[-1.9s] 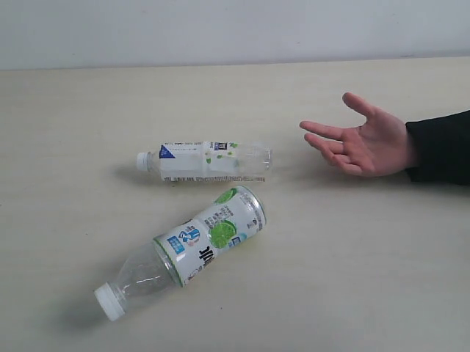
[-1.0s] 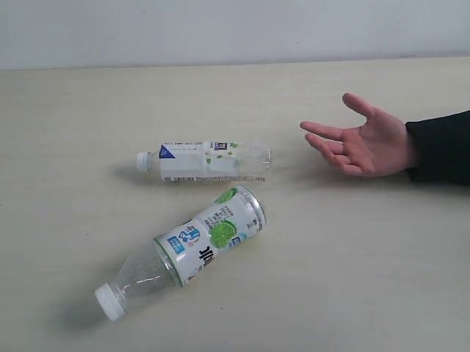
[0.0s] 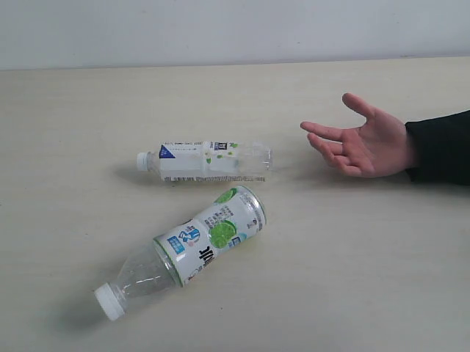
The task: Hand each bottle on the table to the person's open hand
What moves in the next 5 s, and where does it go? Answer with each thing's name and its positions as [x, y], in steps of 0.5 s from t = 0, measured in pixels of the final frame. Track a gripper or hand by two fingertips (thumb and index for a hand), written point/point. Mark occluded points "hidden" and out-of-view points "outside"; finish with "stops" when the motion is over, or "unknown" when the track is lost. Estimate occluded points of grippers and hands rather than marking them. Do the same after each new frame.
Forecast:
lime-label plastic bottle: [187, 249] [187, 249] [187, 249] [187, 249] [187, 249] [189, 254] [196, 218] [204, 182] [221, 145] [294, 112] [358, 111]
robot's left gripper: outside outside [129, 148]/[134, 158] [176, 190]/[199, 242] [193, 214]/[211, 266] [188, 236]/[204, 286] [189, 241]/[202, 283] [181, 226]/[197, 270] [210, 139]/[240, 180] [316, 68]/[285, 126] [387, 79]/[342, 111]

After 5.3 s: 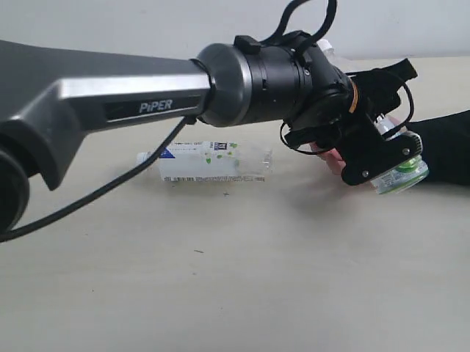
lime-label plastic bottle: [366, 120] [356, 130] [358, 129] [360, 128] [361, 128] [363, 129] [369, 124] hidden hidden hidden hidden
person's hand: [356, 95]/[307, 126] [367, 92]/[310, 126] [368, 91]/[311, 125] [369, 89]/[311, 123] [367, 86]/[311, 118] [372, 85]/[315, 116] [380, 83]/[322, 109] [438, 17]/[405, 29] outside outside outside
robot's left gripper: [384, 105]/[343, 129] [371, 118]/[332, 140] [372, 117]/[332, 141] [377, 113]/[327, 143] [370, 50]/[324, 101] [274, 5]/[279, 27] [261, 39]/[261, 40] [178, 50]/[179, 50] [38, 89]/[39, 89] outside [61, 103]/[62, 104]

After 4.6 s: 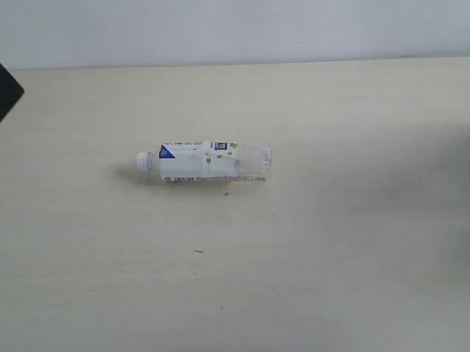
person's hand: outside outside outside outside outside outside [439, 0]/[403, 9] [356, 81]/[311, 114] stops
robot's left gripper: [14, 71]/[15, 72] [61, 103]/[62, 104] [62, 103]/[63, 104] [62, 103]/[63, 104] [62, 103]/[63, 104] [62, 103]/[63, 104] [62, 104]/[63, 104] [54, 92]/[55, 93] outside outside outside

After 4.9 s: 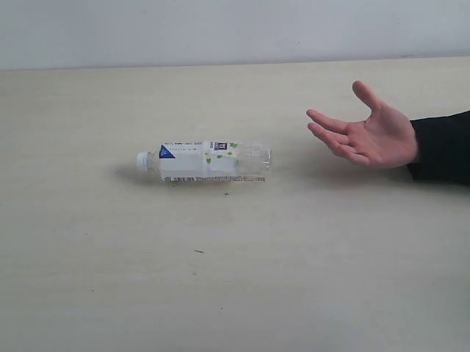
clear bottle with white and blue label: [206, 161] [206, 161] [206, 161] [206, 161] [206, 161] [206, 161] [206, 160] [208, 159] [209, 144] [210, 126] [309, 110]
robot's left gripper: outside [158, 108]/[158, 108] [142, 101]/[141, 142] [208, 102]/[199, 149] [226, 124]/[215, 175] [227, 137]/[214, 185] [225, 130]/[213, 178] [226, 136]/[214, 183] [226, 144]/[214, 190] [226, 121]/[213, 162] [332, 88]/[290, 125]

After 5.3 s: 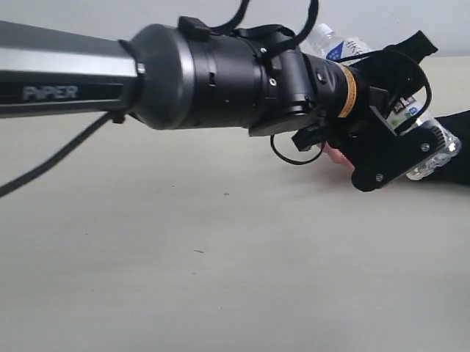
clear bottle with white and blue label: [384, 100] [358, 137] [358, 131] [358, 127] [358, 128] [358, 129] [358, 130] [359, 130] [360, 130] [378, 111] hidden
person's hand: [353, 88]/[306, 120] [356, 93]/[308, 126] [358, 91]/[309, 124] [360, 90]/[309, 123] [360, 90]/[309, 124] [361, 91]/[309, 124] [361, 91]/[309, 125] [362, 91]/[309, 125] [363, 90]/[311, 124] [381, 71]/[329, 101] outside
robot's left gripper: [410, 87]/[363, 122] [384, 139]/[342, 162] [376, 115]/[338, 143] [379, 118]/[341, 146] [377, 121]/[340, 150] [376, 121]/[338, 151] [374, 121]/[336, 151] [374, 118]/[327, 154] [376, 97]/[326, 136] [374, 52]/[321, 105] [238, 23]/[237, 27]

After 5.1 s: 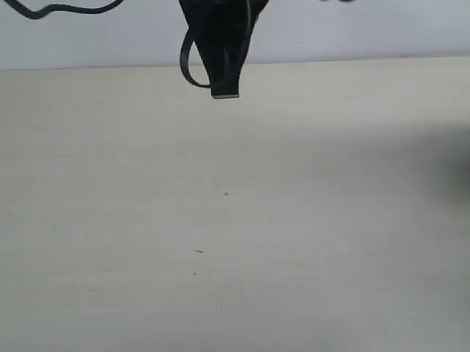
robot's left gripper: [227, 21]/[228, 24] [119, 128]/[120, 129] outside outside outside outside outside outside stops

